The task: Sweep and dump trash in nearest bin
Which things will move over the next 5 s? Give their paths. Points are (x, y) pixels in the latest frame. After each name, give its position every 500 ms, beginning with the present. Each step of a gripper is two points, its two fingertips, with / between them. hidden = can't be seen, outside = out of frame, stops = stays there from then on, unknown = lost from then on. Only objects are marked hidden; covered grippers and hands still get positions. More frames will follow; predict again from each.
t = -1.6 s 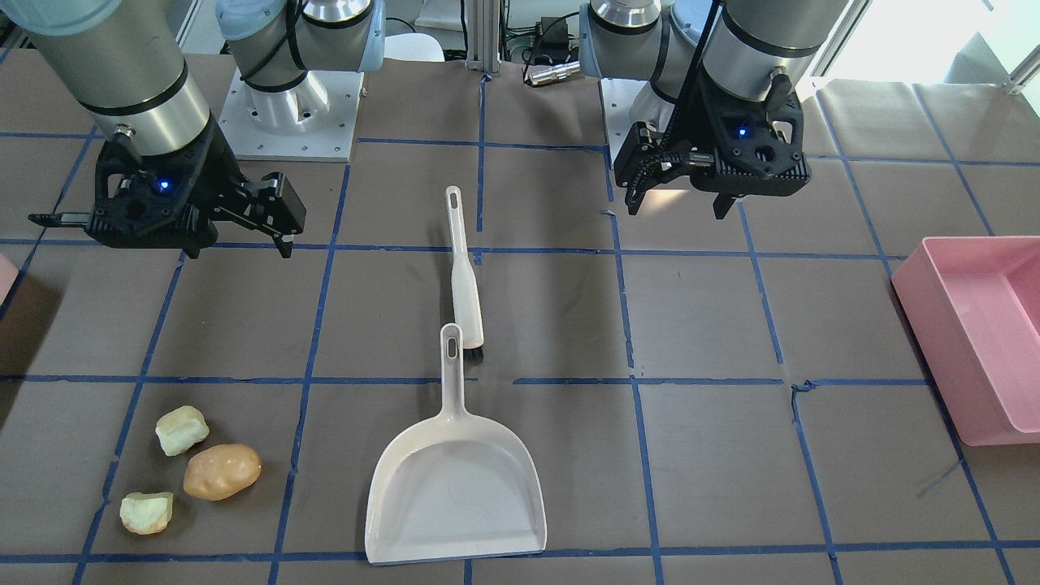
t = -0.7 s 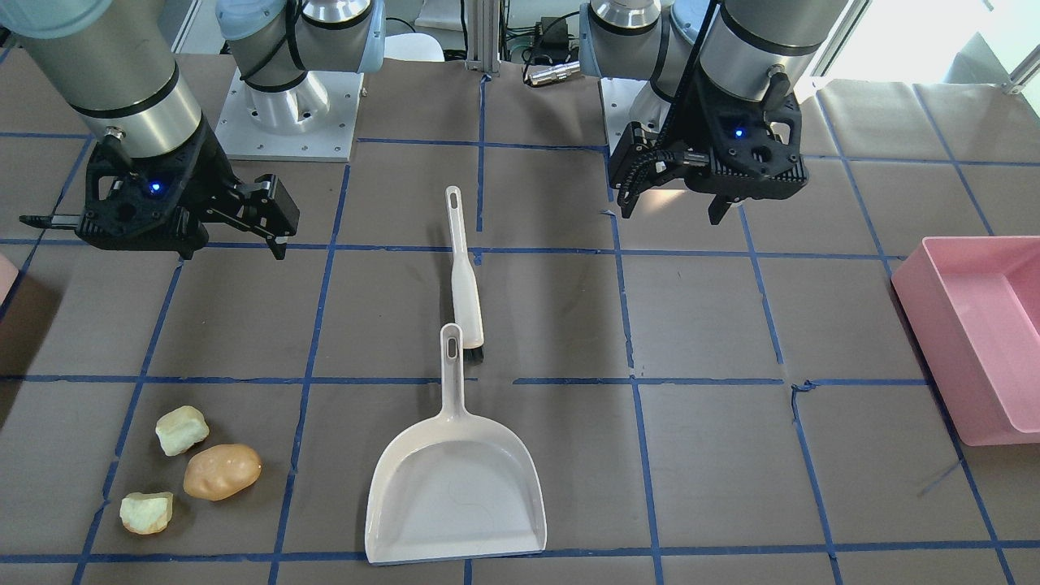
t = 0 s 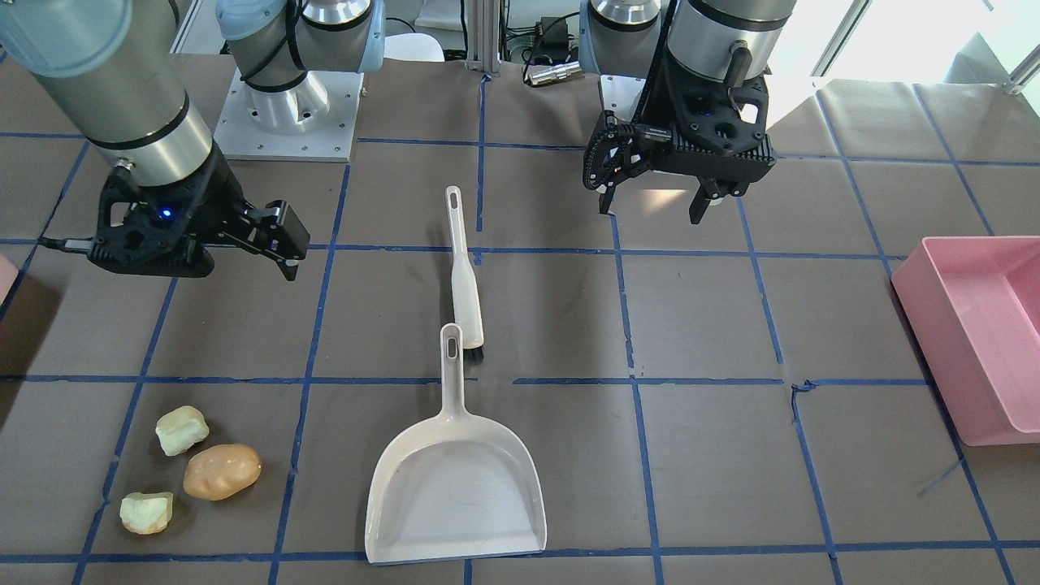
white dustpan: (455, 476) (455, 476) (455, 476) (455, 476) (455, 476) (455, 476) (455, 476) (454, 478) (430, 493) (345, 484) (207, 426)
robot's left gripper: (695, 209)/(612, 203) (691, 208)/(608, 202) (688, 207)/(606, 200) (688, 206)/(606, 199) (688, 206)/(606, 200) (689, 208)/(606, 201) (689, 208)/(606, 201) (689, 208)/(607, 202) (689, 208)/(607, 202) (660, 204)/(581, 198) (565, 165)/(500, 164)
robot's right gripper: (327, 267)/(257, 264) (453, 304)/(388, 300) (493, 302)/(432, 301) (506, 301)/(449, 302) (513, 310)/(457, 312) (512, 321)/(456, 324) (508, 324)/(459, 327) (492, 328)/(472, 329) (476, 340)/(456, 340) (362, 355)/(340, 356) (193, 312)/(170, 316)

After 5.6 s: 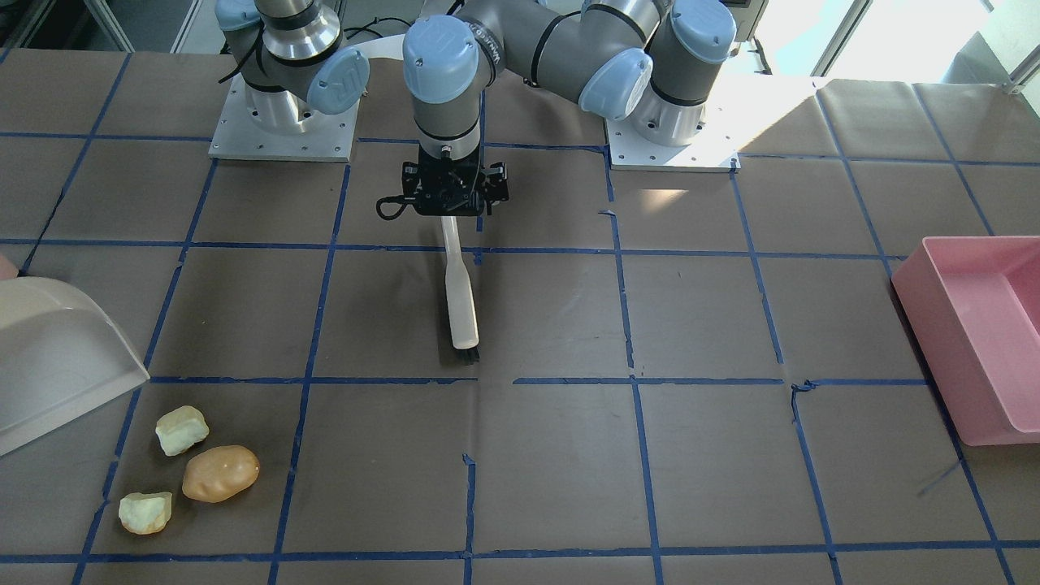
white dustpan: (36, 354) (33, 330) (48, 343) (65, 359) (82, 374) (95, 389) (99, 399) (102, 409) (105, 415) stops
white hand brush with dark bristles: (458, 281) (457, 281) (439, 293) (419, 306) (384, 342) (310, 432) (284, 441) (257, 450) (232, 448) (209, 435) (186, 422)
brown potato: (221, 471) (221, 471) (221, 471) (221, 471) (221, 471) (220, 471) (213, 470) (206, 469) (183, 460) (142, 443) (101, 427)
pale yellow food chunk: (182, 429) (182, 429) (182, 429) (182, 429) (182, 429) (182, 429) (185, 430) (187, 430) (178, 421) (157, 402) (136, 382)
pale yellow food chunk: (146, 512) (146, 512) (146, 512) (146, 512) (146, 512) (146, 512) (146, 512) (146, 512) (150, 506) (157, 495) (164, 484)
robot's left gripper: (510, 180)/(458, 182) (489, 194)/(445, 195) (475, 195)/(464, 195) (472, 195)/(460, 195) (426, 249)/(414, 249) (376, 335)/(364, 334) (371, 372)/(360, 369) (369, 375)/(360, 370) (321, 326)/(313, 320) (280, 271)/(273, 265) (284, 293)/(276, 288)
robot's right gripper: (44, 228)/(24, 240) (34, 208)/(16, 221) (41, 212)/(25, 226) (75, 239)/(60, 253) (85, 263)/(71, 277) (94, 281)/(81, 296) (97, 290)/(84, 306) (97, 308)/(85, 325) (101, 316)/(89, 333) stops

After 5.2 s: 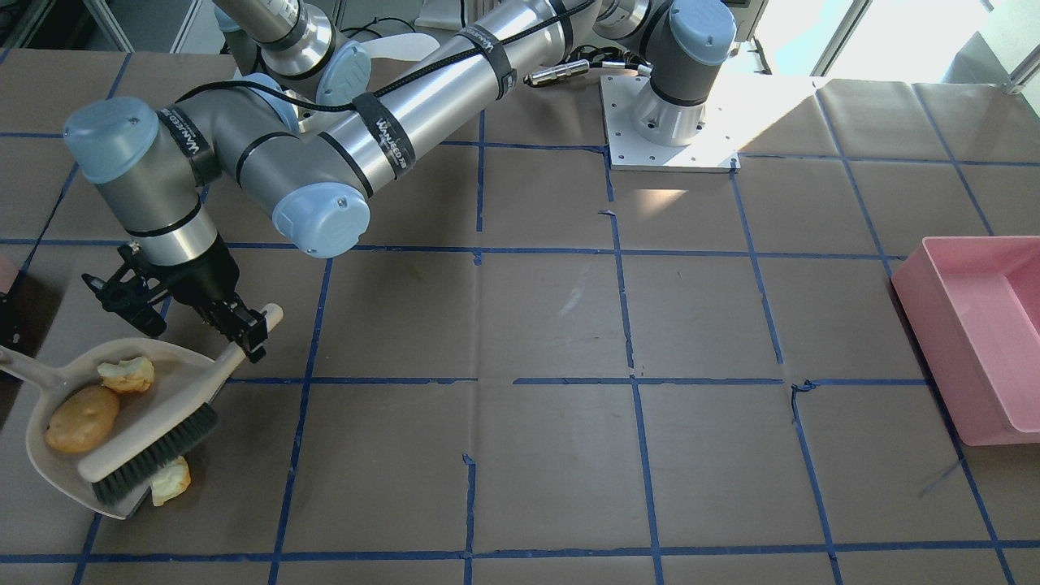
white dustpan: (110, 421) (107, 423) (103, 426) (98, 428) (85, 427) (52, 420) (32, 416) hidden hidden hidden hidden
white hand brush with dark bristles: (176, 416) (184, 420) (192, 423) (188, 412) (192, 379) (301, 374) (396, 349) (467, 293) (473, 296) stops
brown potato: (83, 419) (78, 422) (73, 424) (67, 427) (52, 427) (20, 418) (0, 413) hidden hidden hidden hidden
pale yellow food chunk: (127, 374) (122, 376) (117, 377) (111, 379) (94, 378) (54, 376) (29, 375) hidden hidden hidden hidden
pale yellow food chunk: (167, 479) (158, 469) (149, 459) (135, 441) (107, 416) (67, 414) (42, 413) hidden hidden hidden hidden
robot's left gripper: (311, 338)/(303, 332) (359, 398)/(353, 392) (343, 375)/(338, 368) (312, 330)/(307, 324) (294, 306)/(289, 299) (375, 305)/(367, 300) (495, 232)/(484, 229) (520, 189)/(509, 188) (514, 194)/(503, 194) (522, 200)/(510, 200) (520, 202)/(509, 202)
robot's right gripper: (100, 320)/(88, 337) (101, 322)/(90, 339) (95, 325)/(84, 342) (86, 326)/(74, 343) (77, 330)/(65, 348) (57, 331)/(43, 348) outside outside outside outside outside

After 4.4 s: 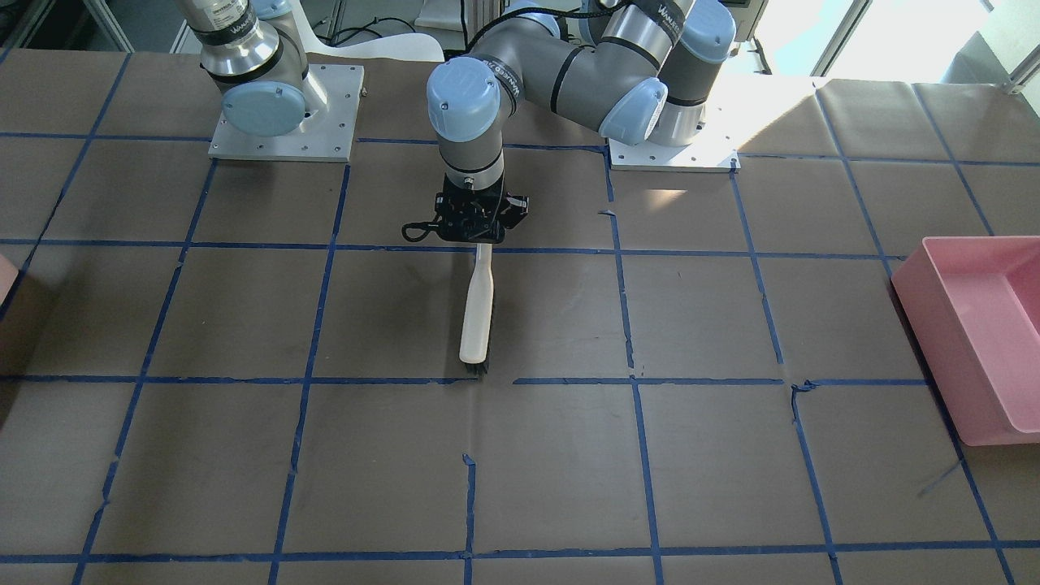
robot's left gripper: (521, 200)/(509, 199) (522, 202)/(511, 202) (513, 201)/(502, 202) (517, 201)/(498, 202) (525, 204)/(492, 205) (526, 212)/(476, 209) (533, 243)/(475, 234) (592, 254)/(524, 238) (664, 219)/(585, 201) (713, 207)/(630, 193) (722, 207)/(640, 194)

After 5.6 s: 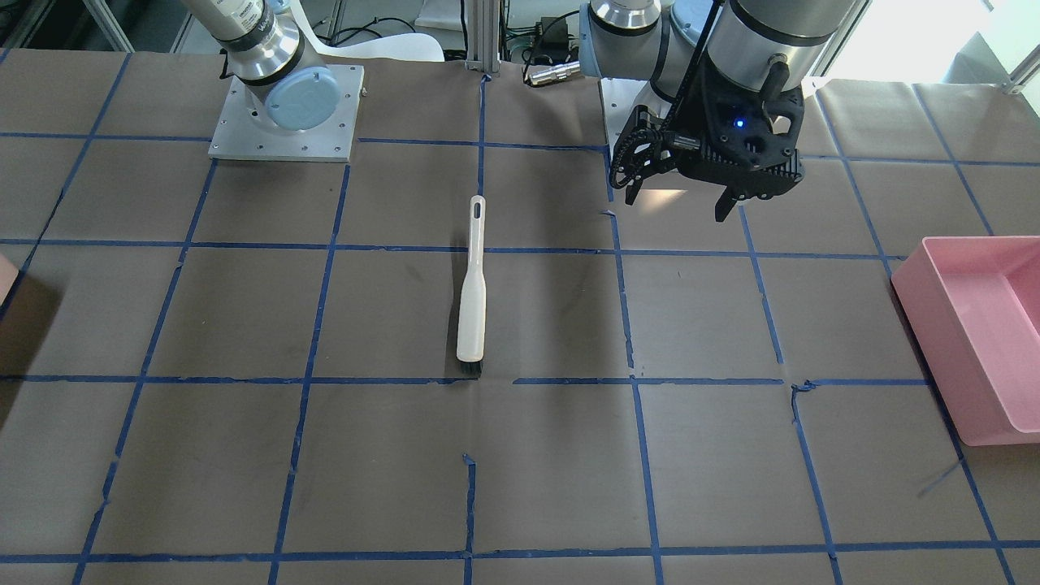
robot's right gripper: outside outside outside outside outside outside outside outside outside outside (87, 248)/(62, 256)

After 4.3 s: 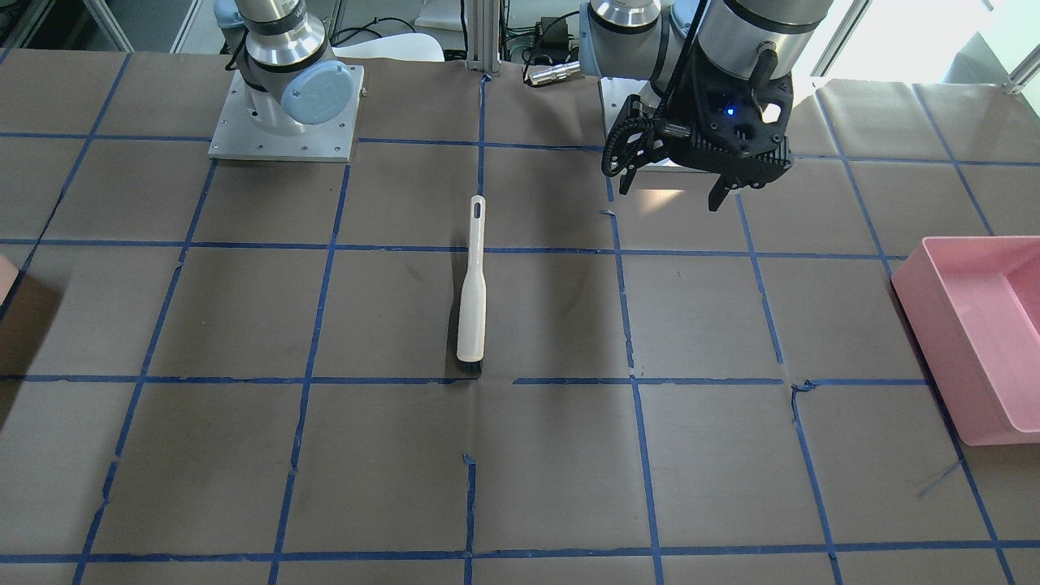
white dustpan: hidden hidden hidden (262, 484) (404, 508) (470, 514) (483, 514) stops
robot's right gripper: outside outside (207, 292)/(184, 299) (361, 334)/(340, 339) (467, 355)/(447, 359) (495, 352)/(475, 355) (501, 356)/(482, 359) (509, 362)/(475, 367) (497, 367)/(435, 373) (348, 318)/(275, 315) (253, 234)/(179, 226)

